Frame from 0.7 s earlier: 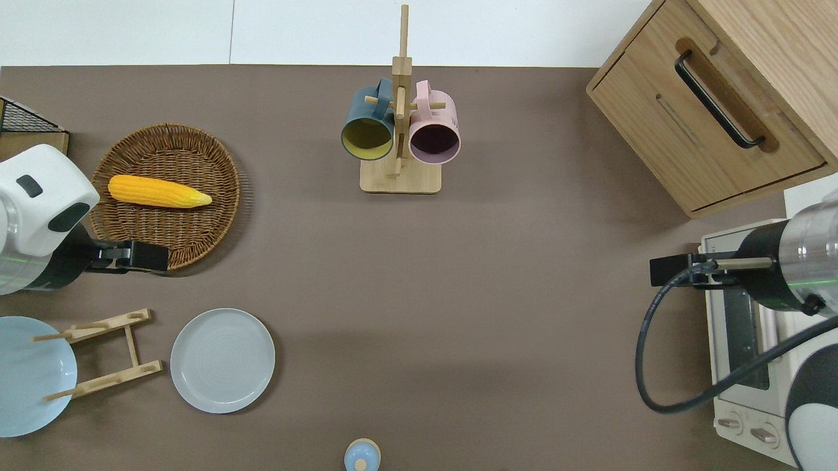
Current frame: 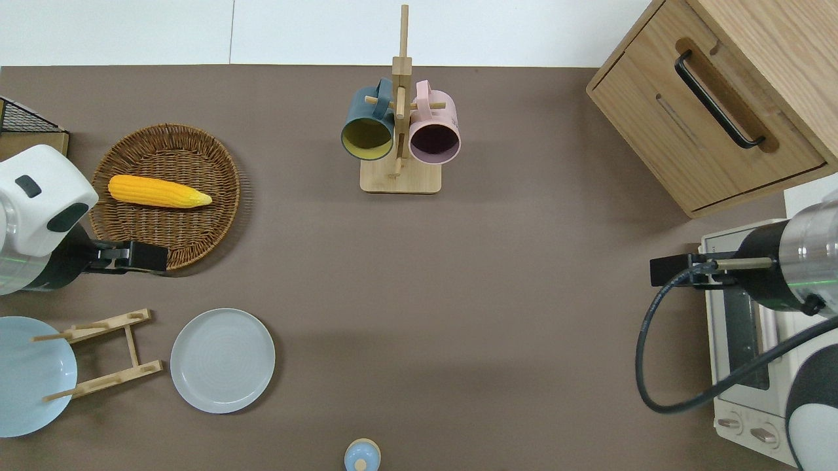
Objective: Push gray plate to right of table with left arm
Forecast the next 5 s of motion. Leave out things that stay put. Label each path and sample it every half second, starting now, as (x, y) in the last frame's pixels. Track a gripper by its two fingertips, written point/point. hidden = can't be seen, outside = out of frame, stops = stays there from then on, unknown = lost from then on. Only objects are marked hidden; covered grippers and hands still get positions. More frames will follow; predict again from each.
robot's left gripper: (162, 266)/(91, 267) (167, 290)/(102, 293) (174, 324)/(117, 328) (192, 349)/(141, 353) (201, 366)/(154, 371) (206, 366)/(164, 370) (198, 367)/(166, 370) (208, 363)/(164, 368) (214, 349)/(167, 355) (214, 352)/(168, 353) (209, 356)/(166, 349)

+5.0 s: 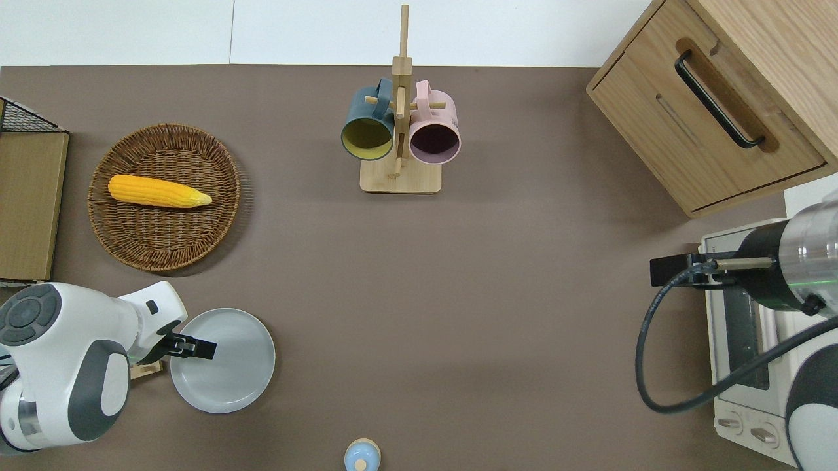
gray plate: (223, 360) (226, 360) (234, 357) (294, 351) (359, 350) (410, 350) (457, 348) (487, 336) (501, 328) stops
robot's left gripper: (209, 356)/(166, 349) (201, 358)/(183, 355) (202, 356)/(192, 356) (262, 358)/(260, 358) (331, 366)/(328, 366) (384, 371)/(382, 372) (422, 359)/(420, 360) (454, 349)/(452, 349) (476, 338)/(445, 350) (433, 337)/(388, 353) (323, 291)/(269, 302)

